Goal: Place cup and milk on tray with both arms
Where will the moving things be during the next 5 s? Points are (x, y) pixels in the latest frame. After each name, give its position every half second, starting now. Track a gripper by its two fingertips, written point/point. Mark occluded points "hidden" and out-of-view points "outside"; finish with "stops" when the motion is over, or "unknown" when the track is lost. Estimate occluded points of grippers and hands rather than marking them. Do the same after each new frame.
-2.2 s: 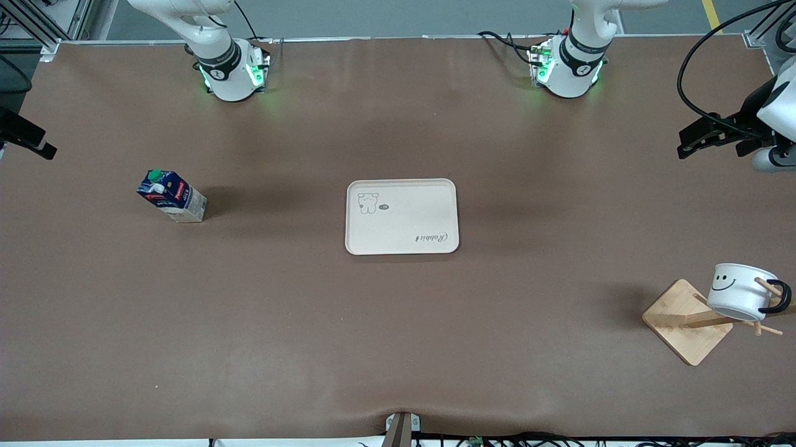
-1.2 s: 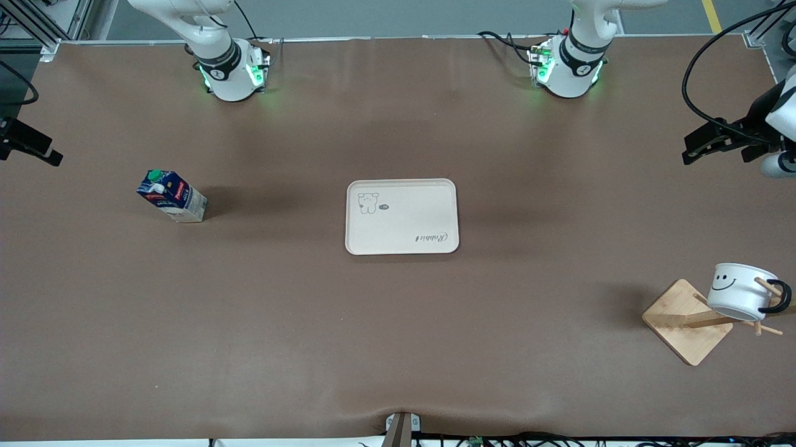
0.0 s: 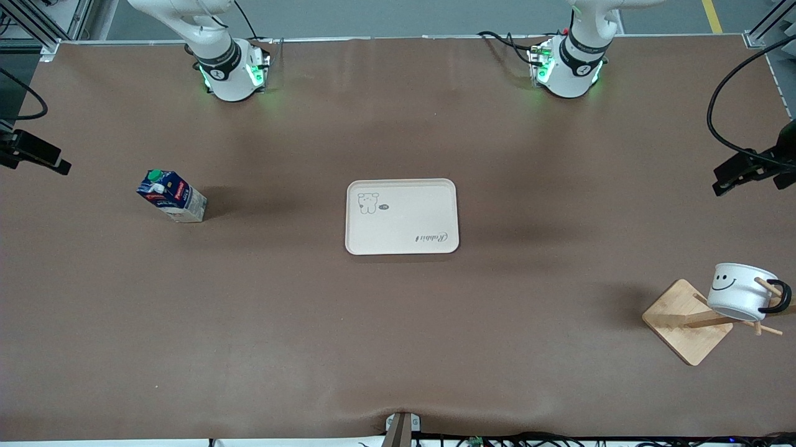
robot's left gripper: (718, 192)/(774, 185) (721, 223)/(769, 215) (720, 237)/(761, 226) (730, 253)/(770, 242) (745, 263)/(785, 250) (738, 277)/(769, 262) (729, 284)/(759, 270) (719, 285)/(748, 272) (716, 287)/(737, 278) (718, 286)/(725, 283) (715, 286)/(719, 285)
robot's right gripper: (19, 164)/(67, 170) (24, 168)/(71, 173) (28, 170)/(74, 176) (48, 182)/(93, 187) (53, 181)/(96, 187) (52, 181)/(96, 187) (52, 181)/(96, 187) (52, 181)/(96, 187) (55, 182)/(98, 188) (64, 189)/(105, 196) (78, 186)/(116, 194)

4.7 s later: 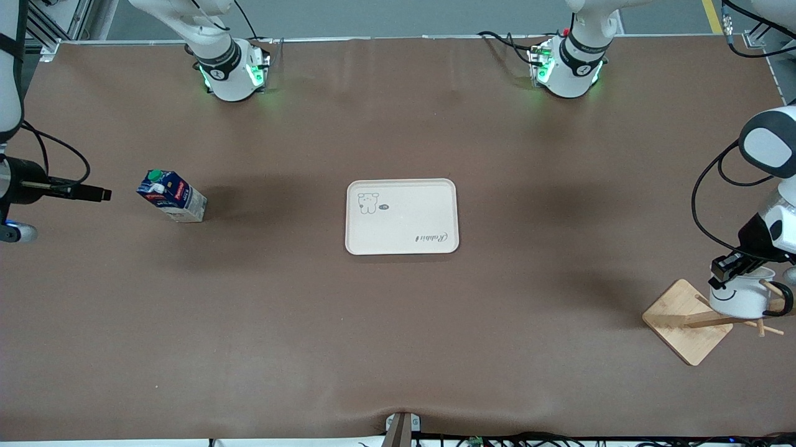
blue and white milk carton: (173, 196) (173, 196) (173, 196) (173, 196) (173, 196) (173, 196) (172, 194) (154, 185) (138, 177) (166, 177) (187, 174)
white smiley cup: (745, 293) (737, 289) (731, 279) (720, 267) (696, 254) (637, 241) (562, 226) (512, 212) (468, 197) (451, 197) (442, 200)
robot's left gripper: (716, 286)/(720, 285) (711, 284)/(714, 283) (703, 272)/(706, 271) (693, 257)/(697, 256) (670, 243)/(673, 242) (612, 228)/(616, 227) (539, 215)/(542, 214) (486, 206)/(489, 204) (448, 200)/(451, 198) (429, 204)/(432, 202) (426, 215)/(428, 212)
robot's right gripper: (69, 187)/(108, 195) (75, 187)/(113, 195) (82, 180)/(120, 190) (112, 190)/(146, 199) (137, 185)/(170, 190) (143, 190)/(173, 193) (138, 190)/(160, 191) (119, 181)/(137, 182) (96, 174)/(115, 176) (128, 177)/(148, 177) (148, 172)/(169, 173)

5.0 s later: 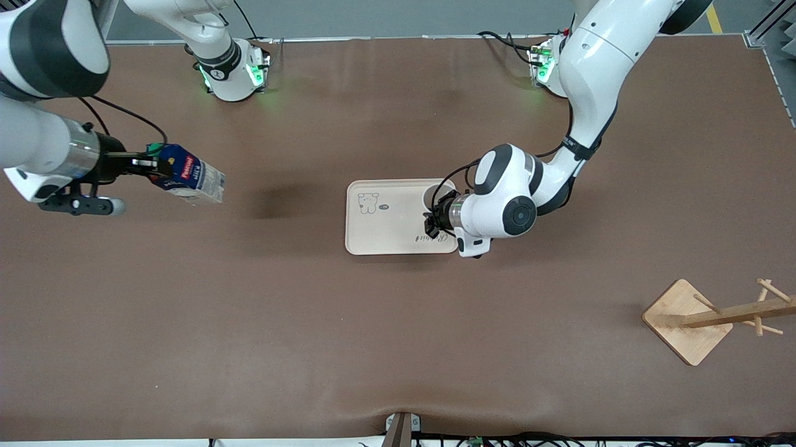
blue and white milk carton: (188, 174) (250, 172) (317, 178) (358, 189) (376, 193) stops
robot's left gripper: (426, 214)/(428, 211) (428, 210)/(430, 208) (426, 209)/(427, 207) (424, 211)/(427, 207) (419, 222)/(430, 204) (439, 237)/(460, 209) (483, 257)/(508, 229) (547, 264)/(579, 240) (611, 256)/(648, 237) (657, 243)/(697, 222) (670, 227)/(716, 212)
robot's right gripper: (151, 171)/(172, 172) (225, 165)/(246, 167) (309, 168)/(327, 173) (346, 176)/(362, 184) (366, 182)/(382, 189) (359, 177)/(391, 190) (334, 165)/(369, 182) (271, 163)/(307, 187) (106, 177)/(147, 193) (36, 197)/(81, 199) (13, 180)/(62, 176)

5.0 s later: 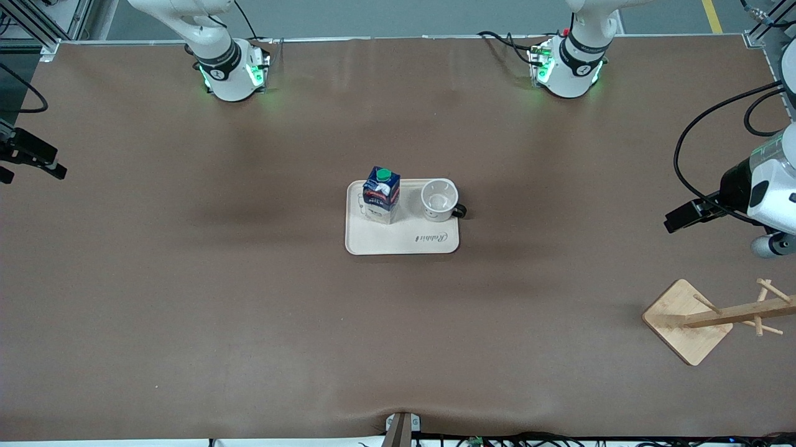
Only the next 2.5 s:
robot's left gripper: (670, 226)/(717, 211) (681, 202)/(733, 190) (680, 170)/(734, 163) (664, 157)/(716, 151) (665, 160)/(718, 155) (665, 164)/(717, 159)
robot's right gripper: (14, 179)/(63, 175) (31, 170)/(76, 171) (29, 164)/(75, 166) stops

